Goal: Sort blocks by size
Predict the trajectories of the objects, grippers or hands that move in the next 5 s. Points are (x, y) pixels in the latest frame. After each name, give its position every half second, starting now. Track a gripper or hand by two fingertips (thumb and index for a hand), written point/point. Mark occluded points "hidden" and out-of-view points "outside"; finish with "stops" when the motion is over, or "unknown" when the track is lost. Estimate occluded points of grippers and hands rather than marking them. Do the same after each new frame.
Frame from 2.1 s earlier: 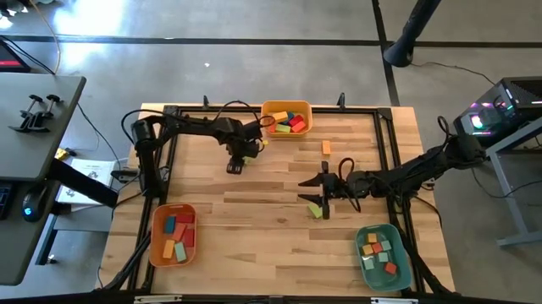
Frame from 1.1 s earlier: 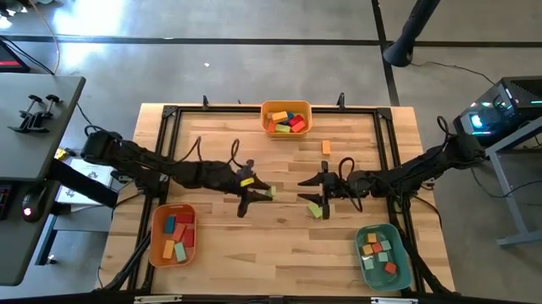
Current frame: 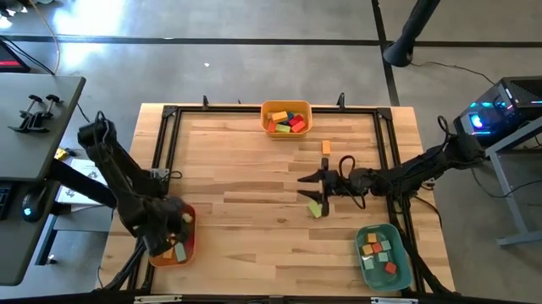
light green rectangular block: (185, 217) hidden hidden (172, 223) stops
light green rectangular block: (315, 209) (315, 209) (315, 209) (315, 209) (314, 211) (308, 214) (302, 217) (300, 214) (297, 210) (295, 202) (295, 193)
robot's left gripper: (186, 221)/(189, 224) (170, 220)/(179, 225) (220, 194)/(226, 204) (253, 185)/(259, 199) (276, 190)/(281, 203) (278, 192)/(282, 205) (279, 195)/(282, 209) (279, 195)/(282, 209) (278, 196)/(281, 209) (290, 203)/(288, 217) (290, 188)/(288, 202)
robot's right gripper: (297, 191)/(297, 181) (297, 190)/(297, 181) (302, 198)/(302, 187) (312, 210)/(314, 196) (314, 213)/(319, 200) (313, 216)/(314, 208) (307, 213)/(307, 208) (303, 224)/(298, 213) (293, 213)/(292, 210) (295, 208)/(294, 205) (294, 201)/(293, 198)

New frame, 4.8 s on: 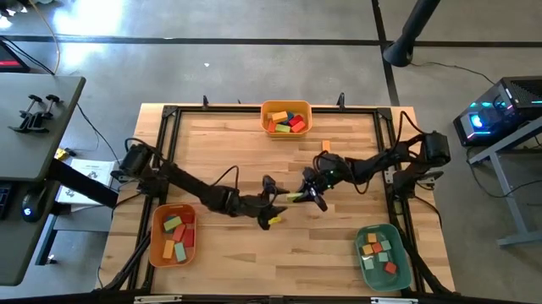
robot's left gripper: (290, 193)/(287, 208) (294, 188)/(293, 201) (294, 189)/(294, 199) (297, 189)/(296, 198) (297, 195)/(297, 200) (262, 199)/(263, 206) (175, 230)/(178, 236) (177, 226)/(183, 233) (202, 198)/(209, 207) (224, 173)/(233, 181) (245, 170)/(253, 178)
robot's right gripper: (294, 202)/(293, 199) (295, 196)/(294, 194) (296, 198)/(295, 196) (296, 199)/(295, 196) (298, 203)/(296, 200) (299, 200)/(295, 193) (293, 193)/(291, 184) (293, 192)/(290, 183) (300, 162)/(301, 152) (317, 153)/(324, 147) (321, 148)/(331, 143)

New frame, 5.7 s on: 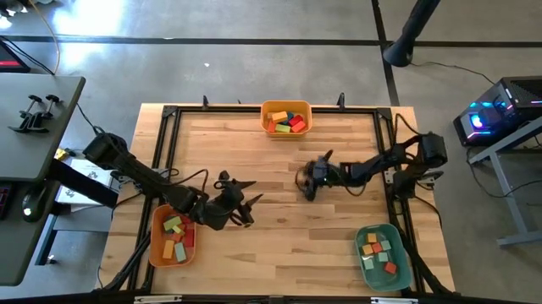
robot's left gripper: (256, 182)/(263, 193) (276, 212)/(274, 227) (305, 198)/(302, 214) (311, 201)/(307, 210) (307, 204)/(307, 205) (245, 201)/(245, 202) (175, 232)/(176, 234) (174, 223)/(176, 224) (173, 225)/(175, 228) (164, 220)/(174, 227) (233, 197)/(239, 204)
robot's right gripper: (302, 181)/(304, 176) (298, 210)/(295, 203) (300, 206)/(297, 200) (300, 206)/(297, 199) (303, 209)/(296, 197) (306, 191)/(301, 175) (305, 188)/(300, 172) (305, 188)/(300, 171) (305, 188)/(300, 172) (305, 189)/(301, 173) (319, 189)/(317, 175)

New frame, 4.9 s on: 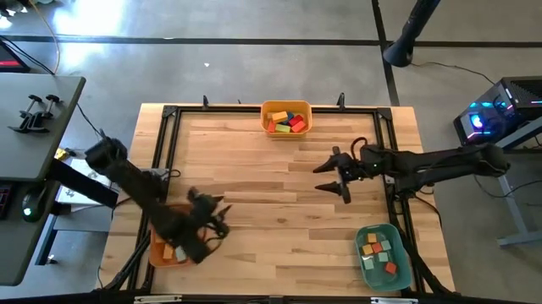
robot's left gripper: (222, 198)/(229, 205) (264, 181)/(265, 187) (232, 155)/(232, 158) (218, 154)/(218, 157) (208, 157)/(208, 159) (213, 164)/(213, 166) (214, 165)/(215, 168) stops
robot's right gripper: (314, 187)/(312, 173) (326, 201)/(322, 187) (342, 180)/(341, 175) (349, 180)/(348, 177) (351, 187)/(349, 183) (340, 176)/(340, 173) stops

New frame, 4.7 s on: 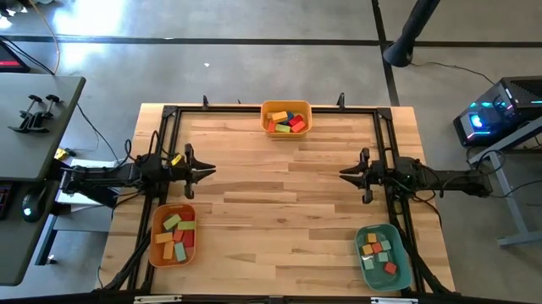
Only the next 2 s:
human hand: outside outside outside (1, 219)/(15, 203) (13, 201)/(30, 189)

